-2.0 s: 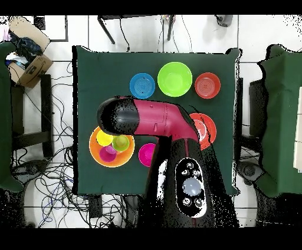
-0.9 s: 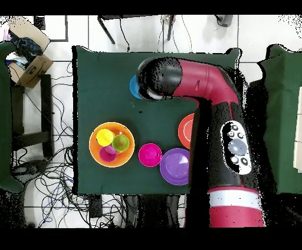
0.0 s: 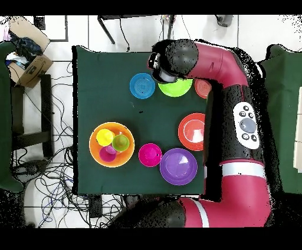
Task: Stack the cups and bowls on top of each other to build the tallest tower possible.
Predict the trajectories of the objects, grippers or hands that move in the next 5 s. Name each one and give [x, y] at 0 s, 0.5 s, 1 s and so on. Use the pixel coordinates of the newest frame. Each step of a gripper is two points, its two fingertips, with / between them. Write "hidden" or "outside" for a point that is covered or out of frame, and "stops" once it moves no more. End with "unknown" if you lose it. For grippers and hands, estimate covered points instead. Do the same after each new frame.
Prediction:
gripper: [159, 64]/[169, 67] [159, 63]/[169, 67] [161, 62]/[171, 66] [171, 67]/[181, 70] [183, 82]/[193, 85] [190, 93]/[199, 96] [189, 100]/[199, 102] [185, 106]/[195, 108] [184, 106]/[194, 108] [182, 101]/[192, 103] [179, 96]/[189, 97]

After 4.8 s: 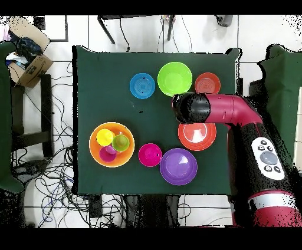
gripper: [182, 100]/[192, 101] [177, 95]/[187, 97] [165, 97]/[174, 98] [163, 106]/[172, 106] [167, 120]/[176, 120] [173, 124]/[182, 124] [179, 126]/[187, 126] [182, 128]/[191, 129] [181, 132]/[189, 133] [179, 131]/[188, 131] [178, 130]/[187, 131]

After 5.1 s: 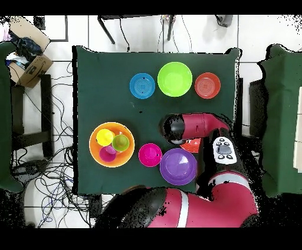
large red bowl: [195, 134] [195, 134] [193, 133] [193, 132] [193, 132] [192, 132] [192, 132] [192, 131] hidden [199, 120] [196, 116]
gripper: [178, 130]/[187, 131] [177, 129]/[186, 130] [176, 128]/[184, 129] [173, 126]/[182, 127] [170, 124]/[179, 125] [167, 124]/[176, 125] [166, 125]/[174, 125] [170, 127]/[178, 127] [177, 130]/[181, 129] [184, 127]/[184, 127] [183, 113]/[183, 113]

